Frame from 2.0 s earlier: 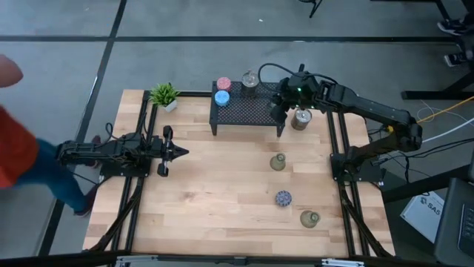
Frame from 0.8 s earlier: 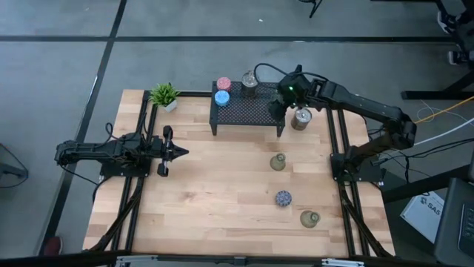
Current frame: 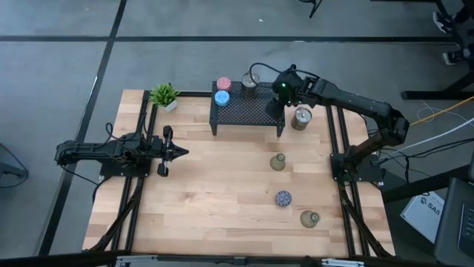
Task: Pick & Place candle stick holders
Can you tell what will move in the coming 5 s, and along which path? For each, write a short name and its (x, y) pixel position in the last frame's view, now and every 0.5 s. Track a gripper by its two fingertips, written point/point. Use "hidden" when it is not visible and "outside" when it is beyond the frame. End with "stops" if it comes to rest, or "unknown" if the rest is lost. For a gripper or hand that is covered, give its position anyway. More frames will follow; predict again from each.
robot's right gripper: (271, 102)/(278, 95) (272, 101)/(278, 95) (272, 92)/(278, 87) (273, 82)/(279, 77) (273, 75)/(279, 70) (269, 79)/(275, 74) (271, 79)/(277, 75) (270, 81)/(277, 76) (271, 82)/(278, 76) (271, 80)/(281, 73) (277, 89)/(287, 79)

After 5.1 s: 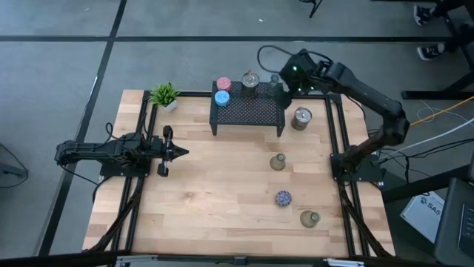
robot's right gripper: (277, 94)/(286, 83) (272, 114)/(278, 101) (268, 131)/(271, 116) (276, 160)/(274, 143) (282, 190)/(276, 173) (281, 202)/(275, 181) (284, 205)/(279, 185) stops

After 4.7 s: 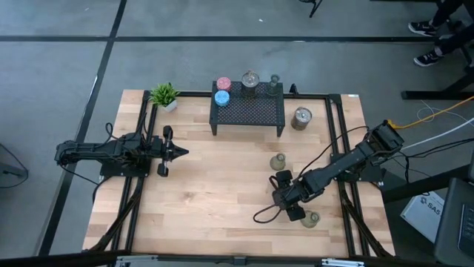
robot's right gripper: (284, 207)/(278, 189) (284, 207)/(279, 189) (284, 207)/(279, 189) (284, 206)/(280, 191) (281, 203)/(277, 187) (273, 192)/(271, 176) (267, 176)/(266, 159) (266, 164)/(266, 147) stops

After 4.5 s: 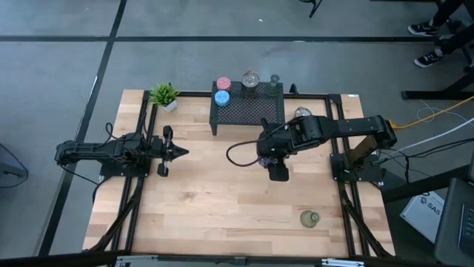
purple patterned candle tin: (266, 160) (266, 160) (265, 160) (265, 160) (265, 160) (264, 160) (261, 160) (258, 160) (254, 160) (253, 156) (253, 145)
robot's right gripper: (266, 167)/(265, 150) (265, 167)/(265, 150) (265, 167)/(265, 150) (265, 167)/(265, 150) (265, 167)/(265, 150) (265, 167)/(265, 150) (261, 167)/(261, 150) (259, 167)/(259, 150) (255, 168)/(255, 151) (252, 164)/(251, 148) (251, 154)/(252, 137)

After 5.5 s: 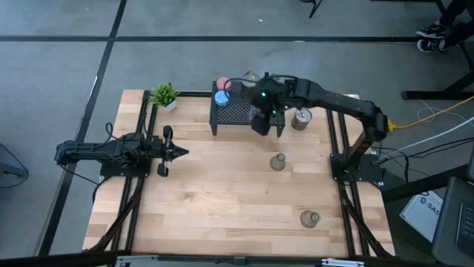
purple patterned candle tin: (256, 115) (251, 111) (248, 111) (248, 112) stops
robot's right gripper: (253, 123)/(258, 110) (247, 116)/(254, 105) (245, 118)/(252, 107) (244, 118)/(251, 106) (243, 118)/(250, 105) (248, 113)/(256, 100) (259, 114)/(263, 107) (264, 113)/(265, 111) (258, 110)/(259, 110) stops

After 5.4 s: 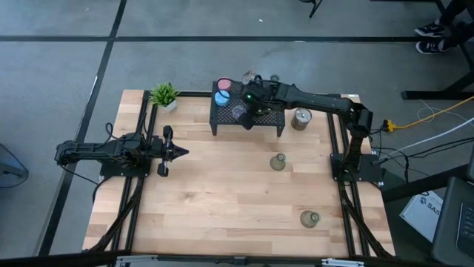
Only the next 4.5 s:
purple patterned candle tin: (239, 113) (236, 113) (233, 113) (230, 113) (230, 113) (226, 113) (224, 113) stops
robot's right gripper: (249, 111)/(249, 111) (250, 113)/(250, 113) (242, 114)/(242, 114) (241, 113)/(241, 113) (242, 115)/(242, 115) (236, 116)/(236, 116) (234, 115)/(234, 115) (231, 113)/(231, 113) (238, 114)/(238, 114) (243, 116)/(243, 116)

